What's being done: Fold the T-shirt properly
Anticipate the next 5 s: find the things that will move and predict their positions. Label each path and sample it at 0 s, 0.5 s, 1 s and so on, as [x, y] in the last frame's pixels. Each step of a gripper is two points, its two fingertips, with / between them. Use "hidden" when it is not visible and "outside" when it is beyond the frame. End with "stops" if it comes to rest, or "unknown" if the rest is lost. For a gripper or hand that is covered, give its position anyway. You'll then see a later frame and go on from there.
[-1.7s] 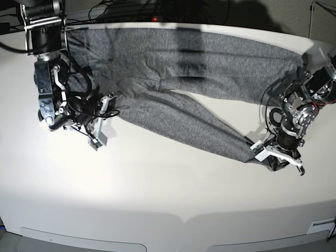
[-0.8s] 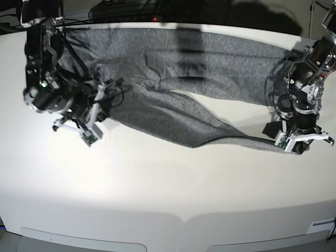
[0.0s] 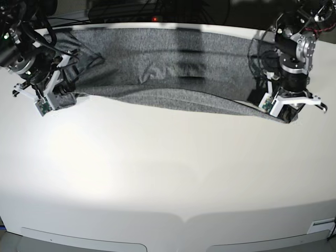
grey T-shirt: [175, 71] [175, 70] [175, 69] [175, 69] [175, 69] [175, 68] [175, 67] [175, 65] stops
robot's left gripper: [288, 122]/[287, 122] [293, 107]/[293, 107] [287, 88]/[286, 88] [286, 89]/[285, 89] [285, 89]/[285, 88] [287, 90]/[286, 90] [285, 69]/[285, 69] [281, 66]/[280, 66] [272, 63]/[271, 63] [269, 99]/[269, 98] [276, 98]/[276, 97]
robot's right gripper: [72, 97]/[71, 97] [62, 99]/[62, 99] [65, 86]/[65, 86] [81, 87]/[72, 94] [97, 83]/[89, 90] [87, 91]/[87, 91] [68, 82]/[68, 82] [62, 70]/[62, 70] [59, 55]/[59, 55] stops

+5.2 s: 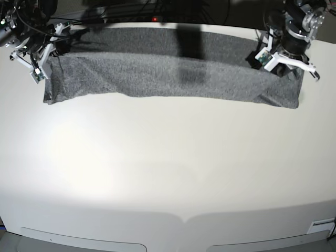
grey T-shirt: [173, 65] [174, 65] [177, 63] [177, 63] [177, 63] [177, 63] [178, 71] [180, 86] [180, 97] [176, 97] [173, 97]
robot's left gripper: [280, 76]/[280, 76] [271, 58]/[271, 57] [277, 57]/[276, 57] [274, 61]/[274, 60] [290, 76]/[284, 70] [273, 82]/[264, 76] [246, 79]/[237, 74] [243, 93]/[235, 88] [240, 101]/[232, 96] stops
robot's right gripper: [61, 55]/[61, 56] [61, 55]/[61, 55] [69, 55]/[68, 56] [83, 51]/[68, 62] [92, 62]/[78, 72] [105, 79]/[88, 86] [105, 75]/[91, 77] [120, 94]/[106, 99] [120, 102]/[106, 106] [108, 100]/[94, 102] [106, 101]/[92, 102]

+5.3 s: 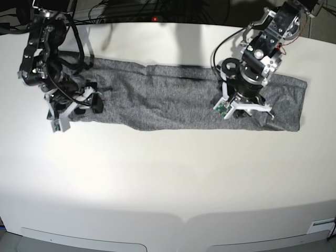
robot's left gripper: [235, 115]/[228, 108] [262, 139]/[253, 135] [273, 140]/[249, 131] [303, 148]/[282, 140] [299, 147]/[280, 135] [298, 157]/[278, 141] [319, 124]/[304, 113] [302, 110]/[289, 108] [275, 98]/[265, 98] [297, 99]/[286, 99] [291, 104]/[278, 103]
robot's right gripper: [104, 114]/[89, 117] [101, 133]/[84, 139] [99, 126]/[82, 133] [64, 126]/[47, 129] [37, 127]/[21, 129] [56, 108]/[41, 110] [65, 101]/[50, 103] stops

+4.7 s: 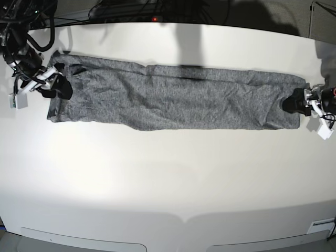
grey T-shirt: [171, 96] [171, 96] [171, 96] [170, 96] [168, 95] [167, 95] [161, 94] [157, 94] [151, 94] [147, 94] [143, 94]
robot's left gripper: [295, 100]/[284, 100] [290, 101]/[278, 100] [289, 95]/[283, 94] [285, 92]/[284, 92] [290, 93]/[289, 93] [287, 102]/[286, 102] [257, 109]/[256, 109] [250, 102]/[249, 101] [222, 95]/[221, 94] [198, 99]/[197, 98] [186, 103]/[184, 102]

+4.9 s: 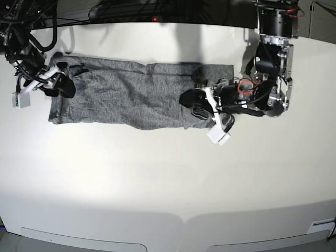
robot's left gripper: [185, 101]/[183, 100] [184, 101]/[182, 100] [185, 108]/[179, 104] [198, 97]/[191, 92] [183, 110]/[176, 105] [132, 106]/[125, 99] [151, 124]/[144, 116] [216, 131]/[209, 124] [207, 117]/[199, 111] [169, 124]/[160, 117] [194, 111]/[187, 104]

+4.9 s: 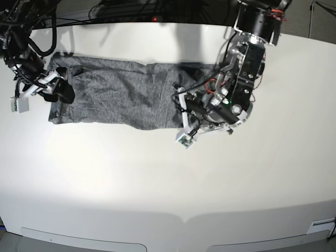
grey T-shirt: [142, 94] [142, 93] [141, 92] [142, 91] [143, 92] [143, 92] [143, 92] [145, 91] [154, 91] [159, 91] [176, 94]
robot's left gripper: [190, 118]/[182, 111] [186, 82]/[179, 76] [168, 88]/[160, 82] [200, 94]/[193, 88] [194, 90]/[187, 85] [190, 94]/[183, 89] [186, 111]/[179, 105] [190, 104]/[182, 97] [205, 100]/[197, 93] [208, 97]/[200, 91] [237, 99]/[229, 92]
robot's right gripper: [69, 106]/[55, 108] [67, 115]/[53, 117] [67, 117]/[53, 118] [66, 120]/[52, 121] [59, 117]/[44, 118] [49, 108]/[36, 107] [64, 104]/[52, 102] [76, 99]/[67, 97] [84, 99]/[84, 99] [100, 110]/[100, 110] [161, 134]/[161, 134]

